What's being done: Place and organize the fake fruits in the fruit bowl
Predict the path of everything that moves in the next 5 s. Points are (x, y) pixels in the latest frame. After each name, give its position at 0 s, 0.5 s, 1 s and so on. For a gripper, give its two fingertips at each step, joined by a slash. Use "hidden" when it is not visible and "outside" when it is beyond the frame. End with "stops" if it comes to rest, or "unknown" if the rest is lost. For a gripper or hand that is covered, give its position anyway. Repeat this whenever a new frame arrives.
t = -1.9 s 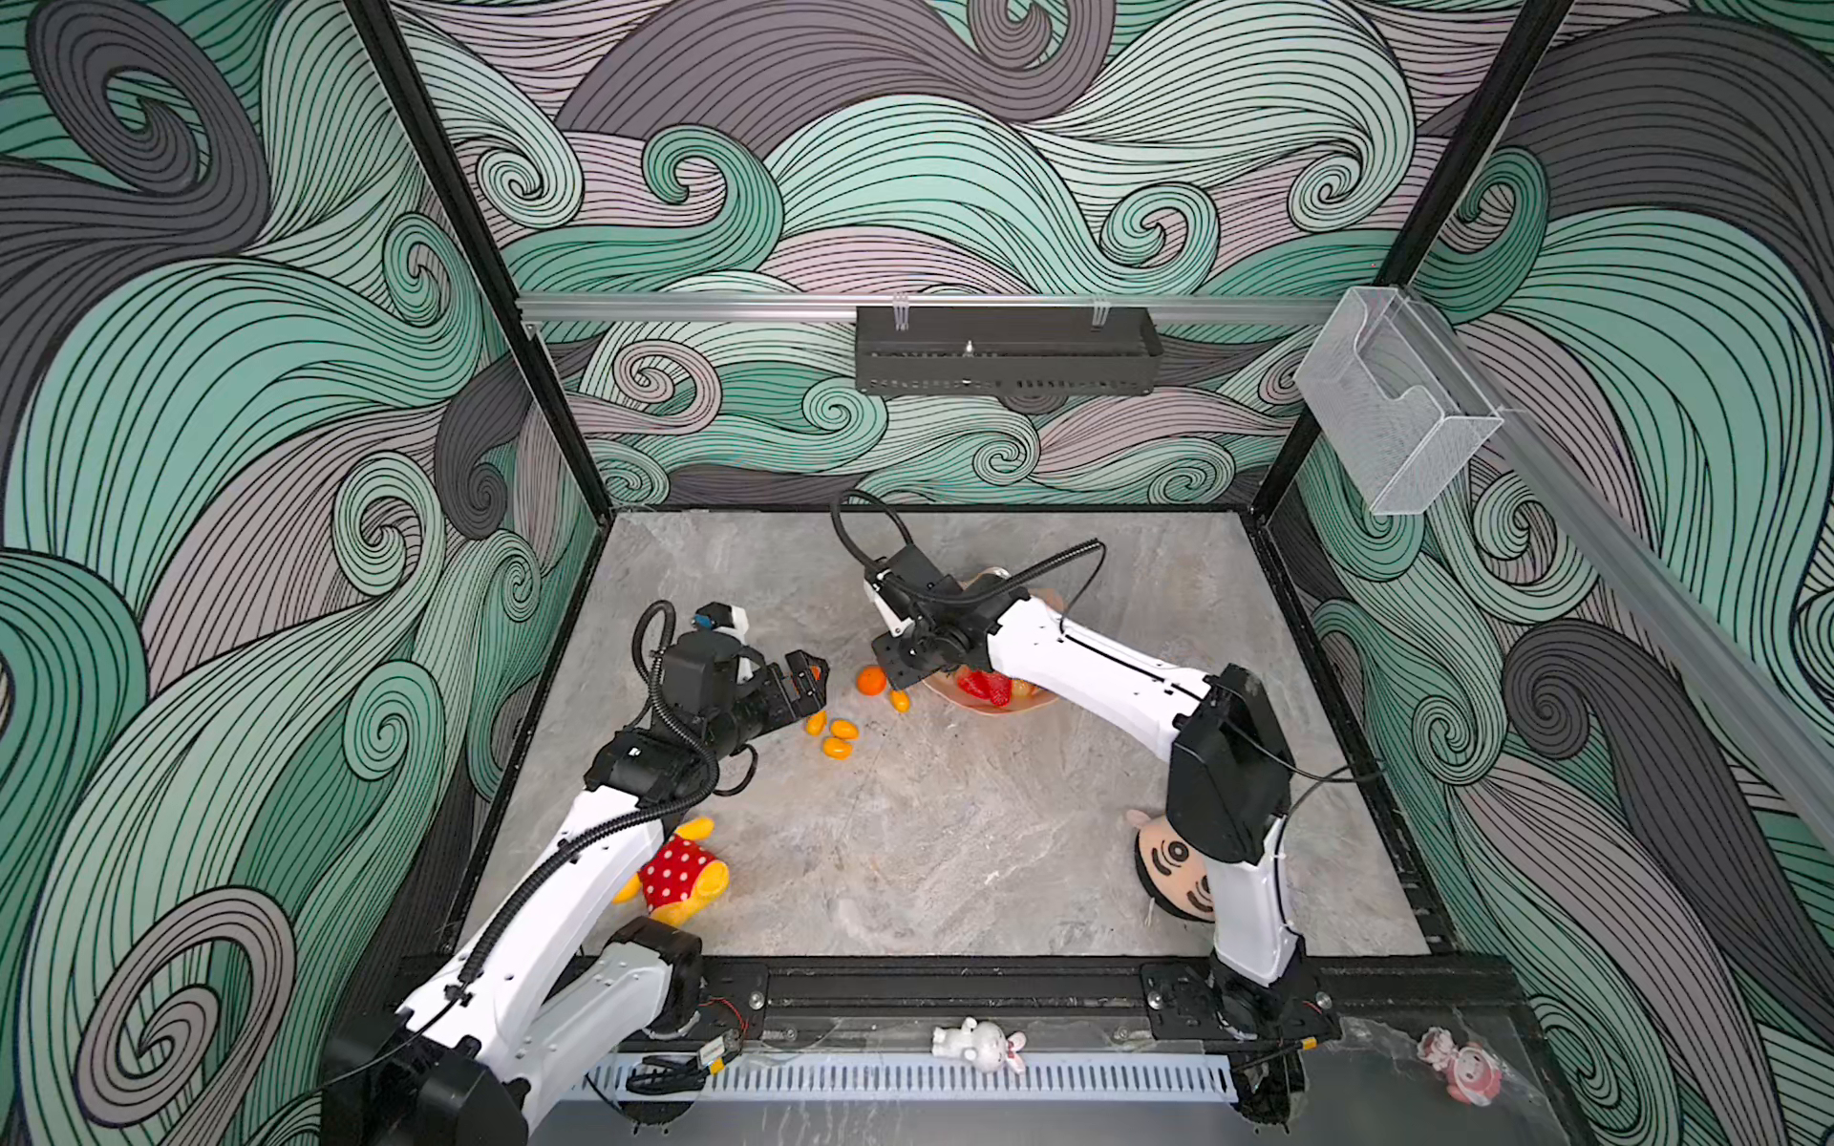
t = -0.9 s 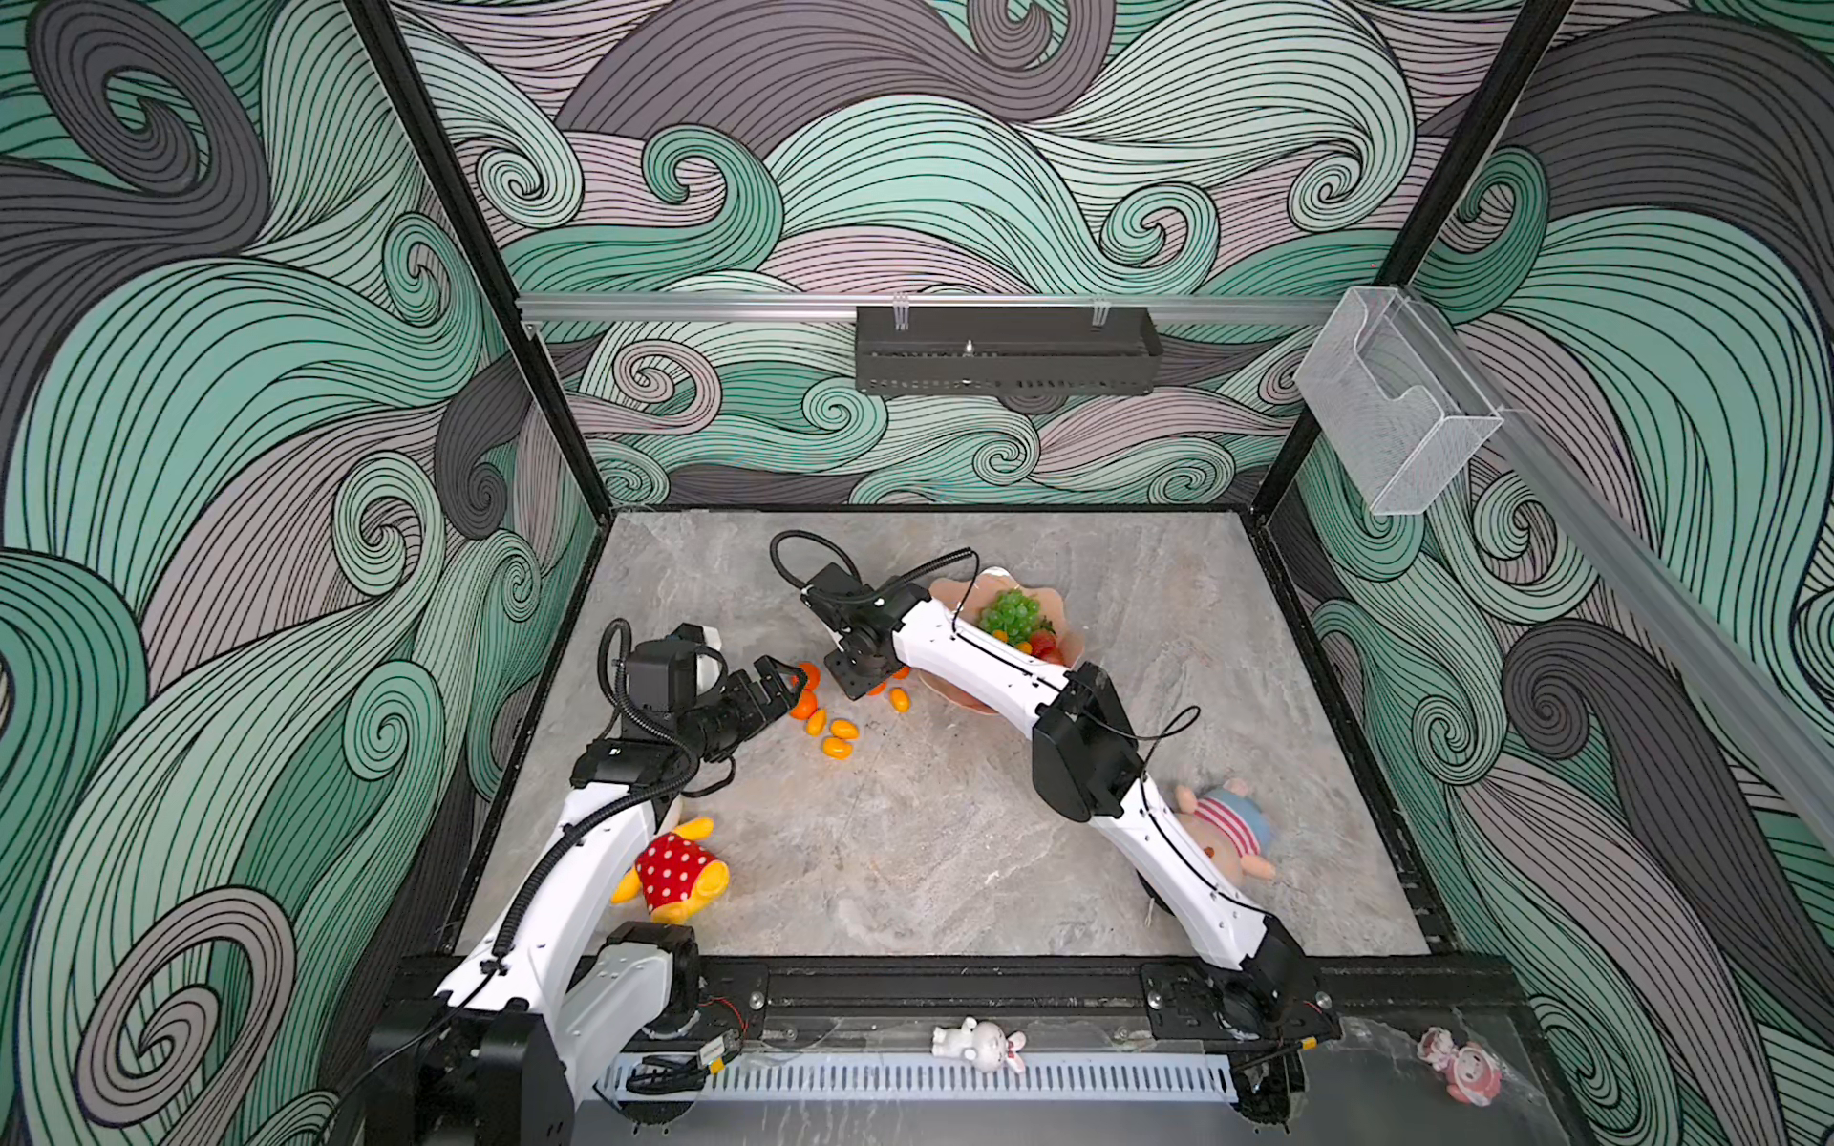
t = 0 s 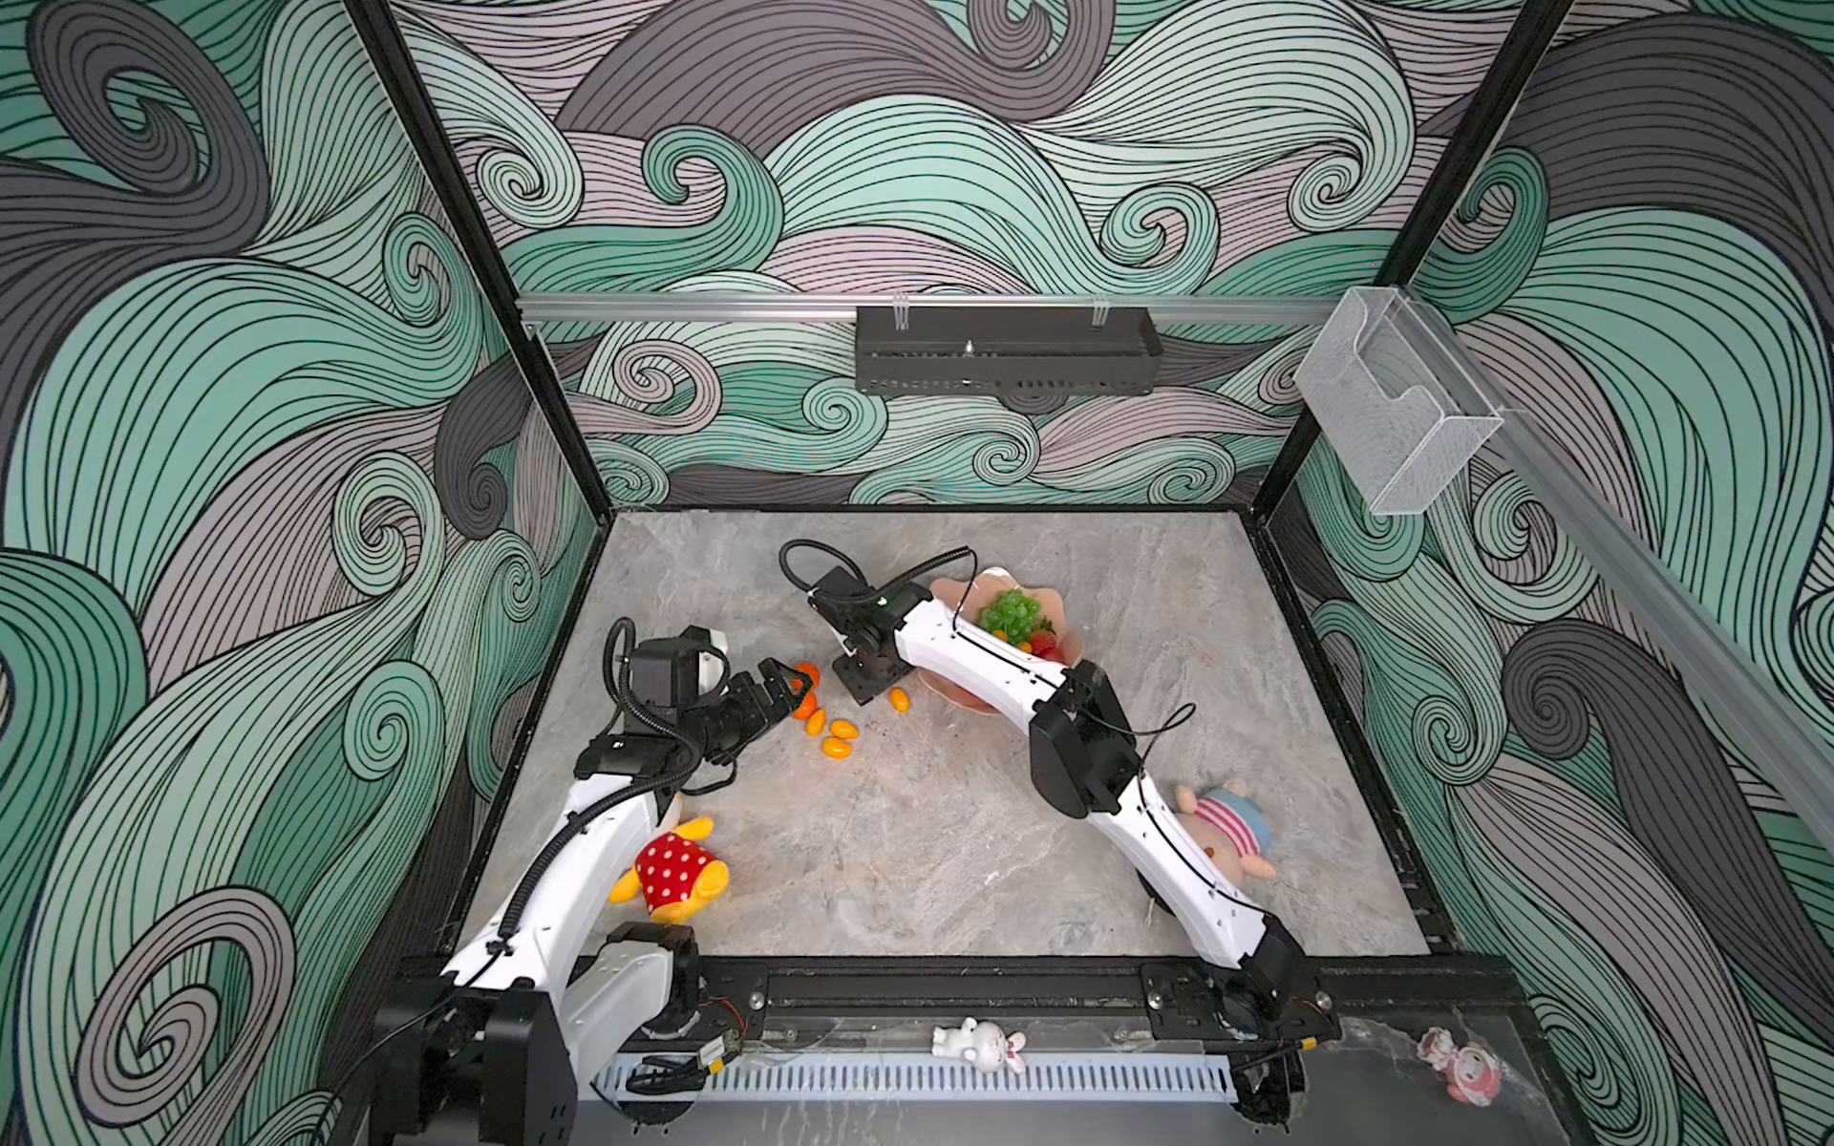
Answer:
robot's left gripper: (762, 719)/(809, 680) (762, 719)/(809, 681) (760, 702)/(808, 667) (789, 693)/(839, 662) (850, 667)/(903, 643) (856, 672)/(910, 648) (855, 672)/(909, 649) (843, 656)/(899, 635) (791, 680)/(849, 651) (774, 685)/(829, 652) (783, 694)/(838, 661)
robot's right gripper: (860, 689)/(886, 671) (862, 688)/(884, 673) (862, 674)/(885, 661) (900, 645)/(924, 635) (947, 628)/(971, 621) (930, 630)/(953, 623) (929, 633)/(955, 626) (932, 607)/(964, 596) (883, 635)/(911, 618) (869, 671)/(895, 652) (875, 673)/(903, 652)

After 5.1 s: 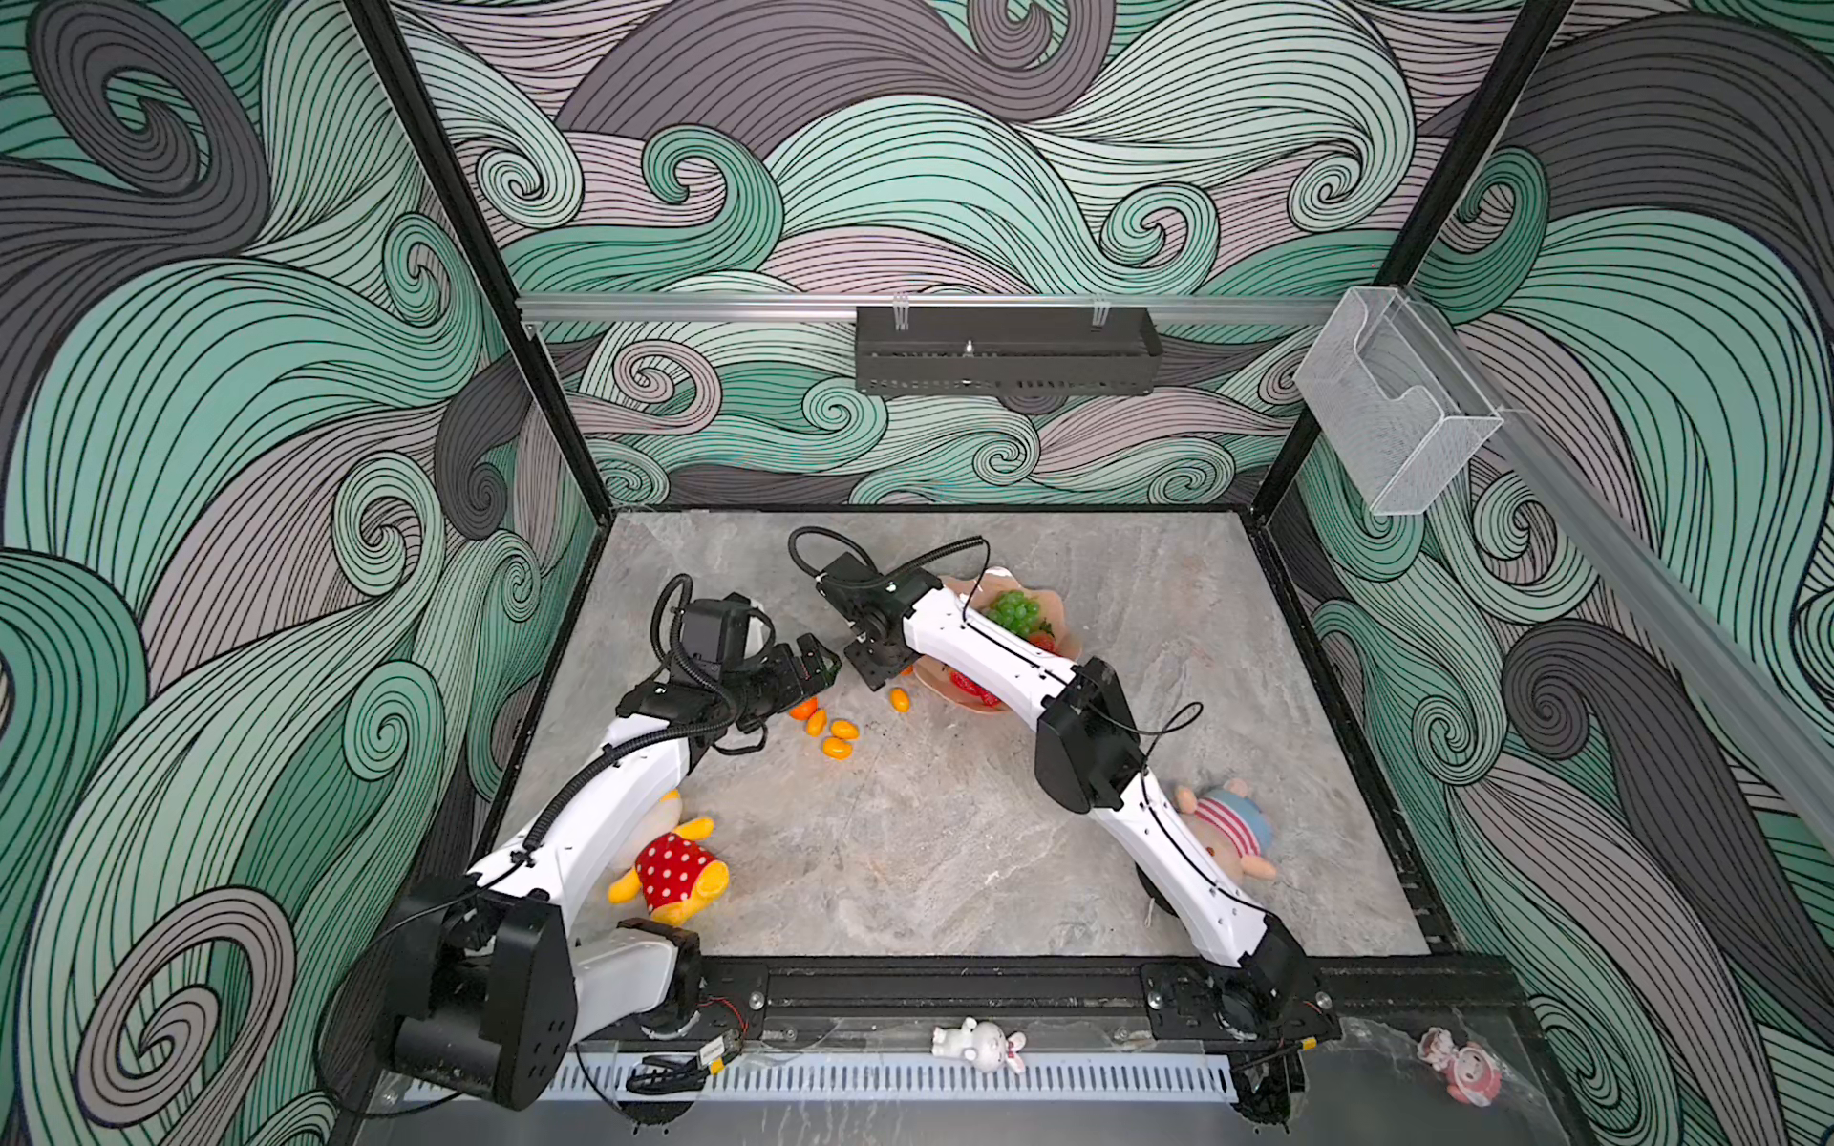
round orange fruit: (900, 665) (900, 665) hidden hidden hidden hidden hidden (971, 642) stops
robot's left gripper: (784, 694)/(838, 661) (789, 697)/(843, 664) (790, 698)/(844, 666) (792, 697)/(845, 665) (795, 675)/(848, 644) (850, 648)/(905, 624) (883, 650)/(939, 630) (887, 653)/(943, 634) (879, 659)/(937, 641) (849, 653)/(912, 639) (763, 702)/(835, 686)
robot's right gripper: (875, 672)/(903, 651) (878, 671)/(907, 650) (885, 673)/(911, 655) (889, 671)/(909, 657) (889, 633)/(910, 625) (938, 622)/(959, 616) (955, 630)/(976, 624) (958, 640)/(980, 634) (956, 644)/(983, 636) (954, 616)/(983, 608) (959, 654)/(994, 643)

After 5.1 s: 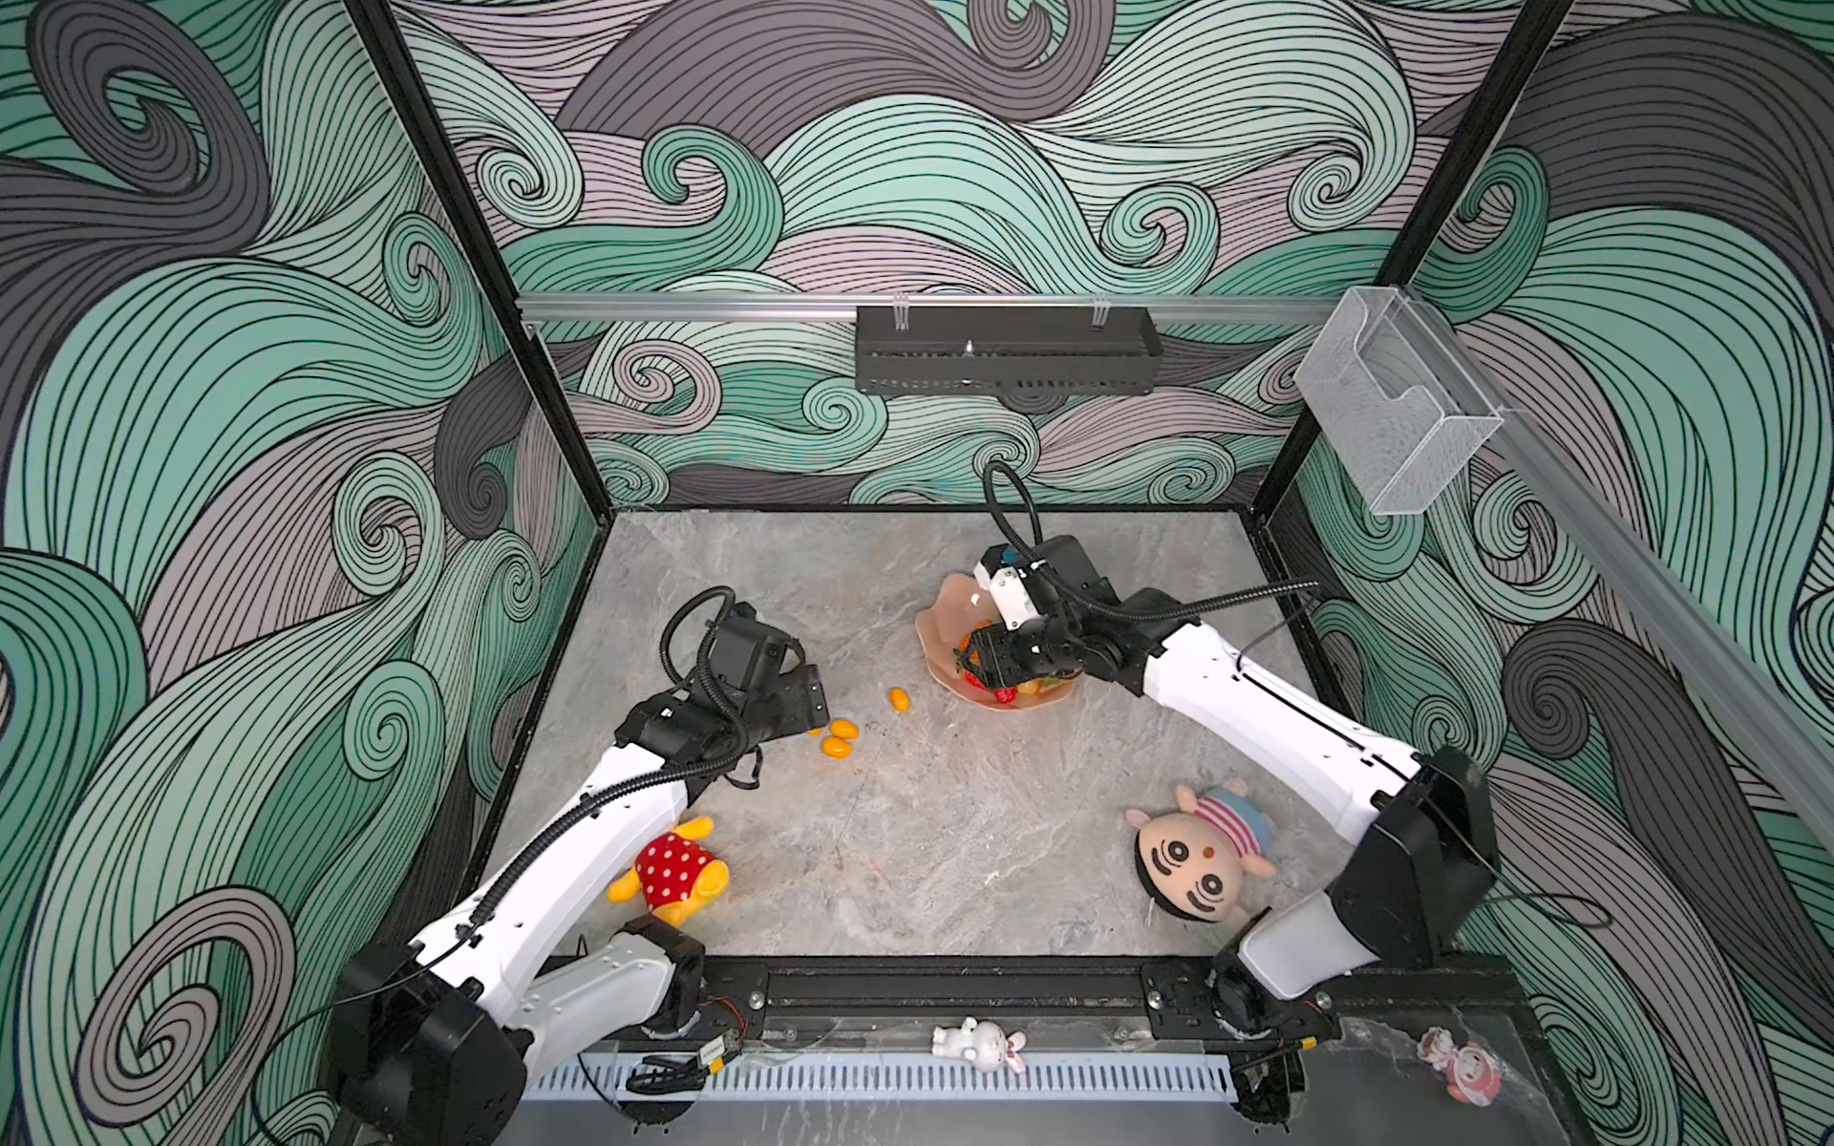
robot's left gripper: (751, 706)/(818, 689) (751, 711)/(795, 700) (768, 714)/(811, 705) (778, 704)/(819, 696) (780, 714)/(818, 707) (779, 714)/(811, 708) (763, 699)/(796, 692) (827, 649)/(860, 644) (915, 613)/(946, 612) (945, 602)/(973, 603) (974, 593)/(1001, 593)
robot's right gripper: (963, 662)/(997, 651) (987, 693)/(1021, 681) (989, 696)/(1023, 682) (991, 695)/(1025, 682) (992, 696)/(1026, 683) (996, 696)/(1030, 683) (997, 696)/(1034, 688) (1038, 684)/(1084, 689) (1065, 665)/(1125, 680) stops

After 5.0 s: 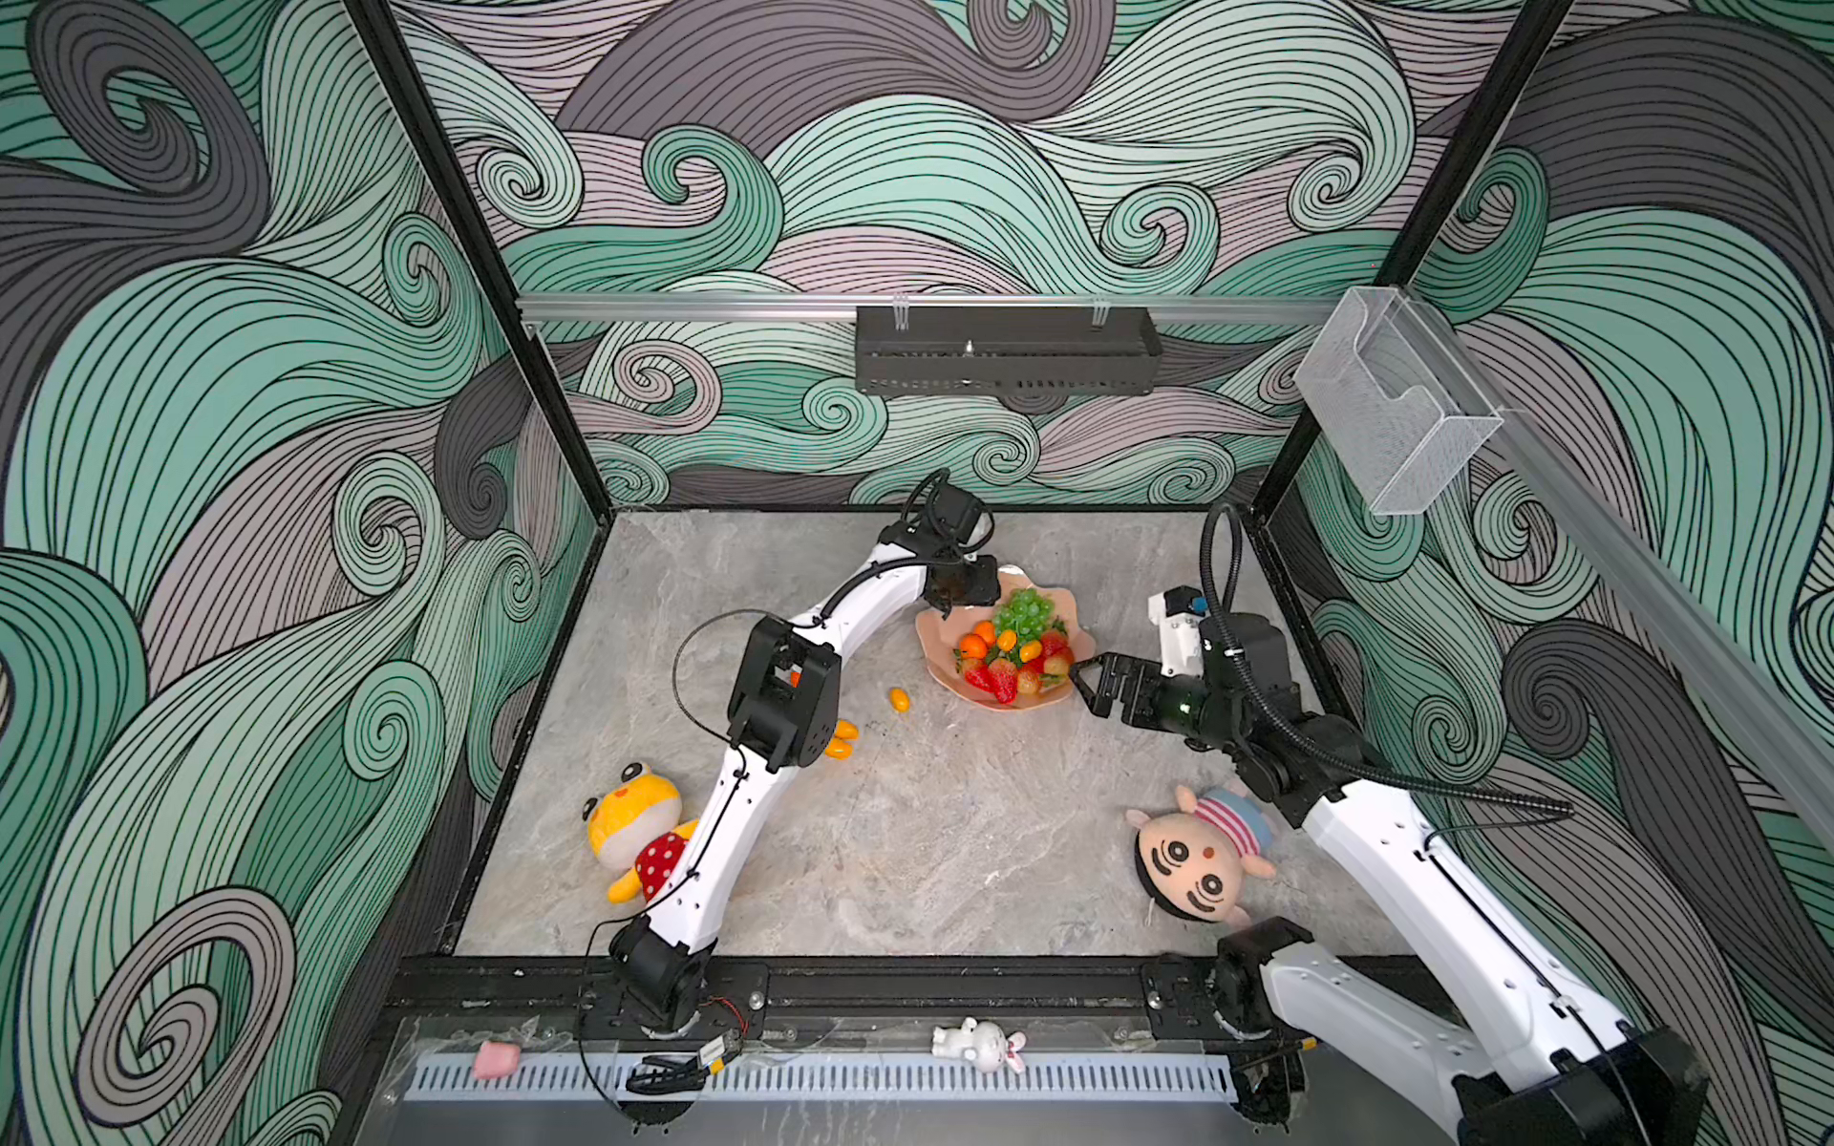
round orange fruit: (805, 676) (805, 676) hidden (805, 676) (805, 676) (805, 676) (805, 676) (805, 676) (801, 679) (816, 663) (843, 639)
robot's left gripper: (975, 594)/(1002, 594) (972, 596)/(1013, 594) (949, 584)/(1001, 586) (840, 582)/(913, 591) (720, 630)/(792, 620) (741, 657)/(798, 647) (775, 678)/(818, 669) (780, 683)/(822, 675) (789, 687)/(822, 681) (793, 684)/(821, 679) (861, 640)/(890, 641)
robot's right gripper: (1071, 671)/(1130, 682) (1073, 676)/(1132, 687) (1061, 685)/(1120, 688) (992, 695)/(1053, 681) (896, 687)/(957, 665) (892, 677)/(955, 661) (909, 692)/(973, 675) (923, 701)/(987, 683) (931, 704)/(995, 686) (958, 708)/(1025, 690) (1014, 691)/(1075, 684)

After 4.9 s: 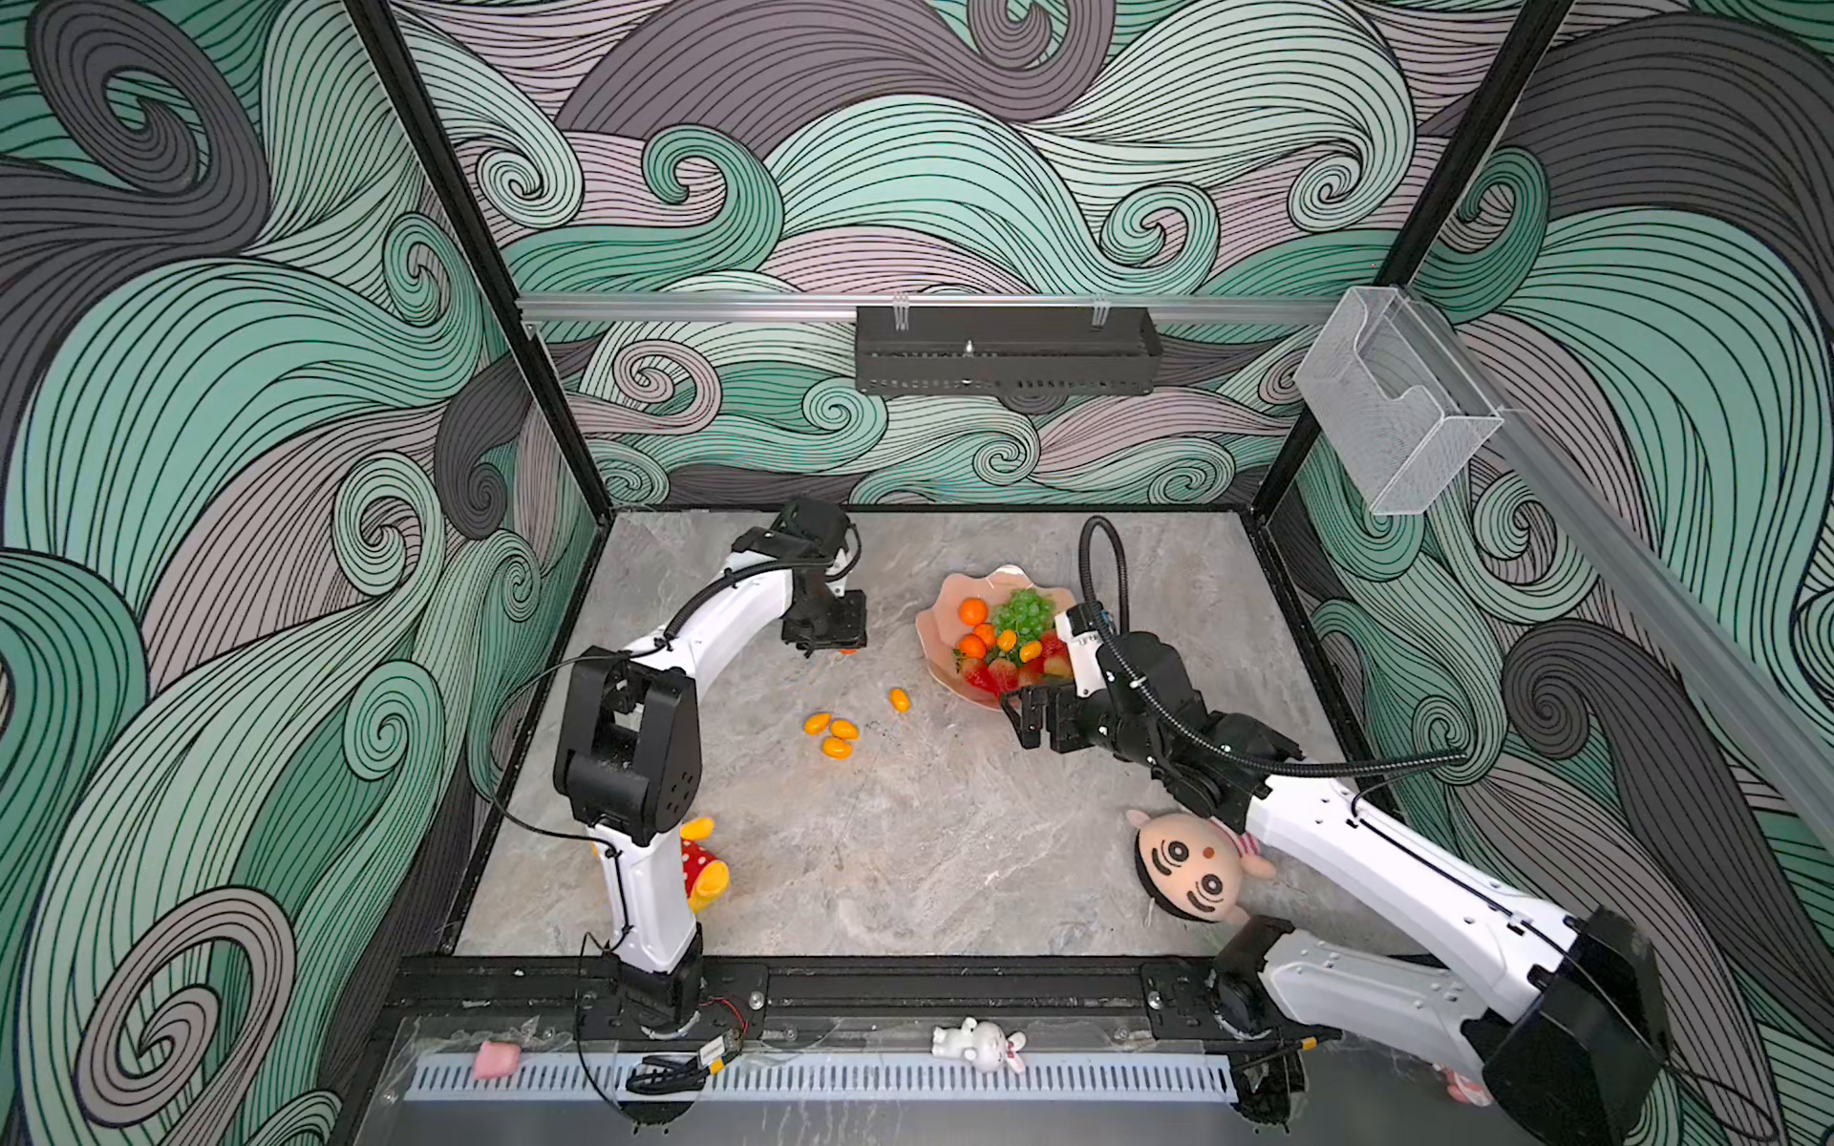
round orange fruit: (843, 639) hidden hidden hidden (954, 627) (954, 622) (954, 622) (954, 622) hidden hidden hidden
robot's left gripper: (836, 645)/(865, 644) (899, 609)/(927, 611) (940, 604)/(967, 607) (945, 613)/(972, 618) (939, 618)/(974, 625) (935, 596)/(976, 603) (845, 636)/(893, 645) (793, 649)/(845, 650) (751, 657)/(797, 644) stops
robot's right gripper: (1001, 699)/(1066, 687) (1045, 666)/(1096, 676) (1078, 654)/(1127, 668) (1091, 655)/(1141, 670) (1097, 660)/(1146, 675) (1094, 668)/(1146, 682) (1022, 688)/(1078, 685) (945, 687)/(1006, 671) (887, 681)/(941, 659) (878, 688)/(918, 667) (881, 695)/(912, 678)

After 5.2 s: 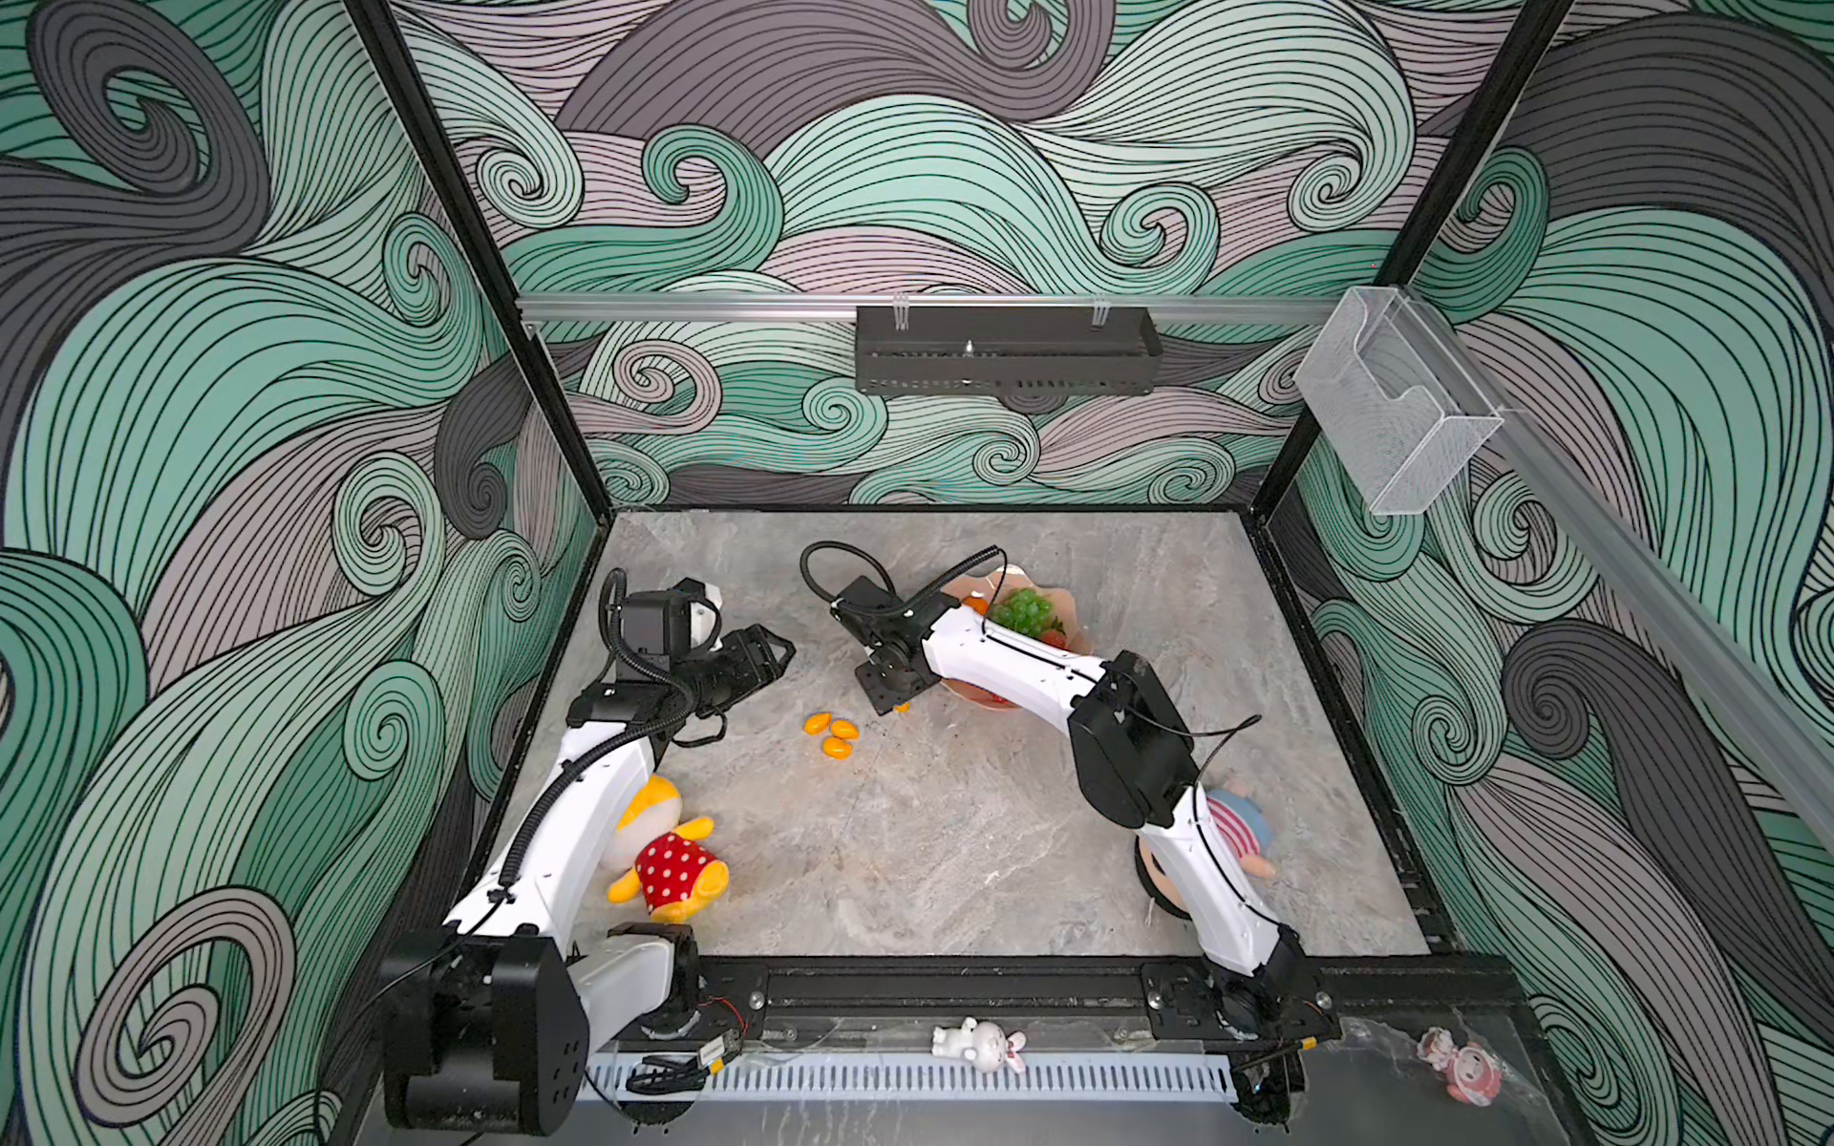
small yellow-orange kumquat: (900, 699) (900, 699) hidden hidden hidden hidden hidden hidden (1023, 653) stops
robot's left gripper: (756, 671)/(792, 648) (760, 673)/(795, 650) (764, 674)/(798, 652) (764, 674)/(799, 652) (764, 674)/(799, 652) (766, 674)/(800, 652) (799, 676)/(835, 661) (881, 651)/(920, 645) (907, 643)/(946, 637) (905, 647)/(944, 641) (826, 653)/(872, 650)
robot's right gripper: (880, 697)/(910, 680) (884, 701)/(912, 685) (884, 703)/(911, 687) (892, 704)/(913, 691) (895, 702)/(909, 694) (900, 705)/(912, 698) (937, 668)/(949, 664) (1010, 640)/(1022, 637) (1011, 643)/(1025, 641) (1007, 644)/(1029, 641) (987, 630)/(1018, 624)

